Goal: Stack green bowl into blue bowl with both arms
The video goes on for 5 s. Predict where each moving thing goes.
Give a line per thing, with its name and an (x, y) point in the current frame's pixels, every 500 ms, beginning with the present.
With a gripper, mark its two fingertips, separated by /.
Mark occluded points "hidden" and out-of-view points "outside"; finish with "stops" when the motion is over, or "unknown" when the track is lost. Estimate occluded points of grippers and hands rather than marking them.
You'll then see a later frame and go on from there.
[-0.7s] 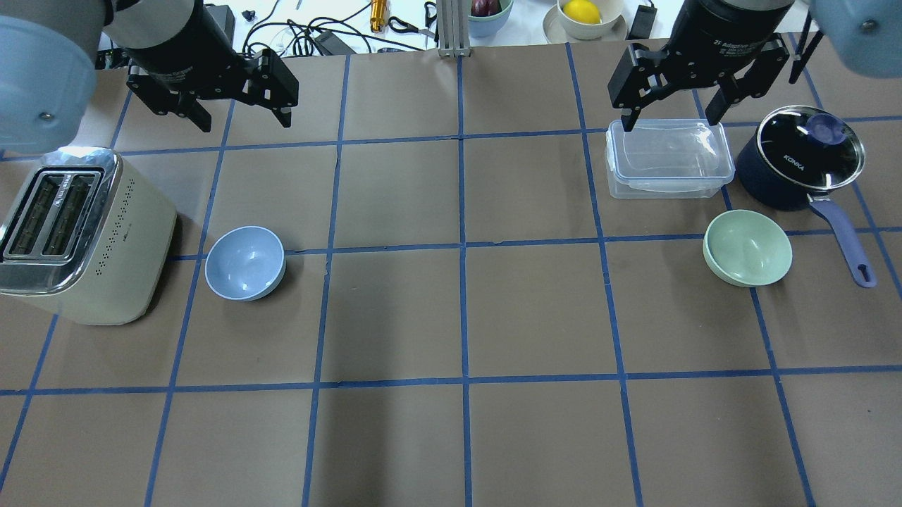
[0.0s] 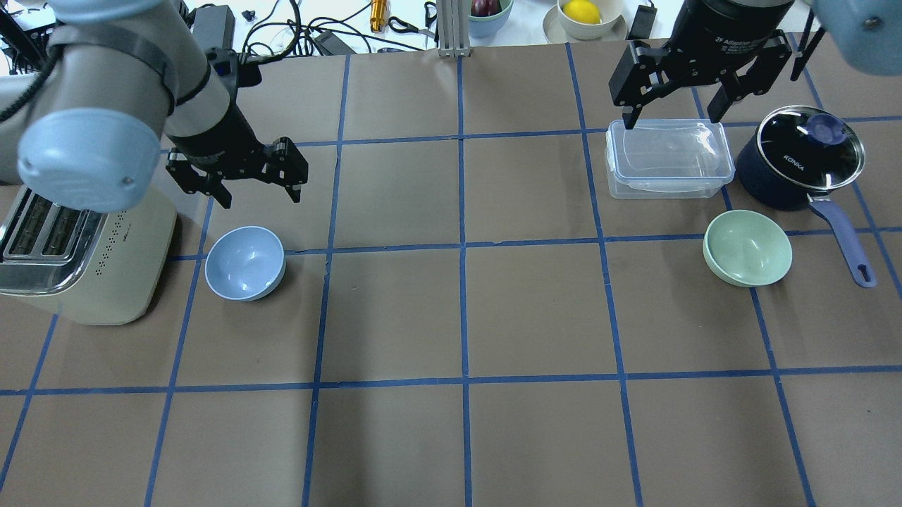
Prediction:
blue bowl: (245, 263) (245, 263) (245, 263) (264, 262) (341, 257) (428, 254) (454, 255) stops
robot's left gripper: (232, 199)/(295, 193) (262, 254)/(315, 249) (269, 262)/(313, 260) (287, 261)/(295, 261) (377, 243)/(380, 242) (474, 238)/(477, 237) (472, 218)/(491, 214) (343, 161)/(400, 156) (227, 150)/(297, 145) (185, 134)/(259, 130) (175, 131)/(249, 126)
robot's right gripper: (629, 122)/(707, 117) (628, 122)/(707, 117) (627, 123)/(706, 118) (628, 123)/(706, 117) (627, 122)/(706, 117) (627, 122)/(706, 117) (632, 124)/(709, 119) (700, 139)/(772, 136) (777, 194)/(842, 195) (772, 247)/(833, 255) (761, 275)/(812, 282)

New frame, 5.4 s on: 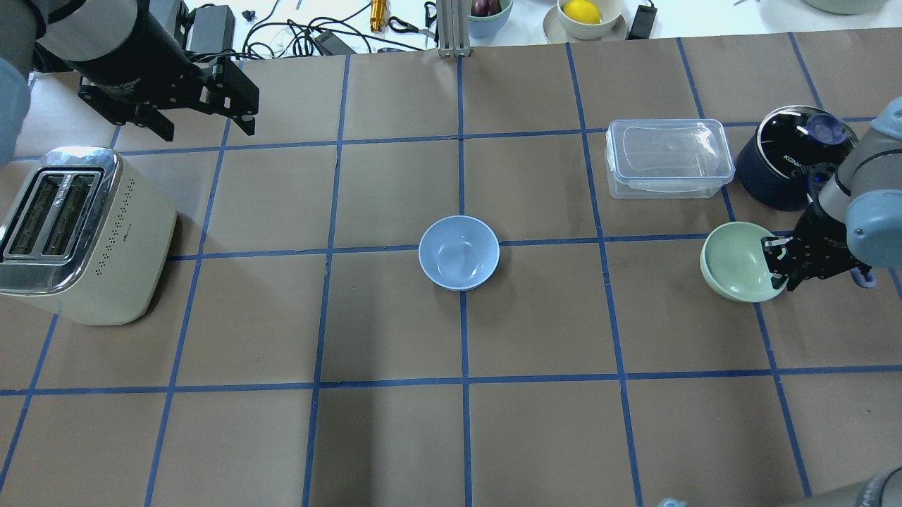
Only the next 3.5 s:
green bowl: (743, 262) (735, 253) (645, 214) (556, 218) (471, 235) (458, 248) stops
robot's right gripper: (772, 282)/(791, 285) (780, 263)/(783, 263) (697, 215)/(699, 215) (557, 207)/(559, 208) (499, 240)/(501, 240) (488, 240)/(508, 243) (525, 161)/(585, 174) (613, 104)/(691, 113)

